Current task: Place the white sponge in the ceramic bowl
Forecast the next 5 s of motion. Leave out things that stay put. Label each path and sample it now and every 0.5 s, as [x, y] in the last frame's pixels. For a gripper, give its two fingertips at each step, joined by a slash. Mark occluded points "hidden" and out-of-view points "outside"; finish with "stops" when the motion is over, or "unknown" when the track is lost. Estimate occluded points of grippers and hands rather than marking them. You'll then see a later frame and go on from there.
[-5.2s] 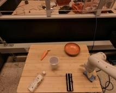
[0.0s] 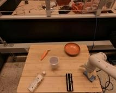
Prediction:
robot's right gripper: [90, 77]/[81, 67] [90, 77]/[81, 67] [90, 77]/[81, 67] [93, 79]/[83, 68] [96, 81]/[86, 70] [98, 82]/[89, 70] [96, 82]/[89, 69] [95, 83]/[90, 70] [94, 84]/[91, 71] [94, 84]/[92, 71] [95, 83]/[93, 70]

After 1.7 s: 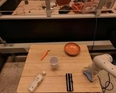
robot's right gripper: [94, 80]/[84, 69] [97, 82]/[87, 70] [97, 82]/[90, 69] [96, 83]/[89, 70] [95, 84]/[90, 70] [95, 84]/[92, 71] [94, 83]/[92, 70] [96, 82]/[95, 69] [96, 80]/[94, 67] [96, 80]/[90, 67] [96, 80]/[88, 68]

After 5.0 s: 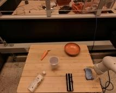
blue-grey sponge: [89, 74] [89, 74] [89, 74] [89, 74] [89, 74] [89, 74] [89, 74] [88, 73] [85, 71] [83, 69] [81, 68]
robot's right gripper: [96, 80]/[88, 68] [95, 79]/[85, 69] [97, 79]/[86, 70] [97, 77]/[86, 69] [96, 76]/[84, 69] [95, 77]/[83, 70] [94, 78]/[83, 71] [89, 75]/[85, 73] [85, 73]/[84, 72] [84, 71]/[82, 70] [82, 69]/[81, 68]

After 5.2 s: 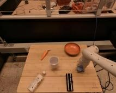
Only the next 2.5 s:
blue-grey sponge: [81, 67] [79, 63] [77, 59] [75, 56] [75, 55] [74, 54]
robot's right gripper: [81, 67]/[80, 67] [80, 63]/[78, 63] [77, 59]/[76, 59] [76, 57]/[74, 56] [75, 56]/[74, 55] [75, 55]/[74, 54]

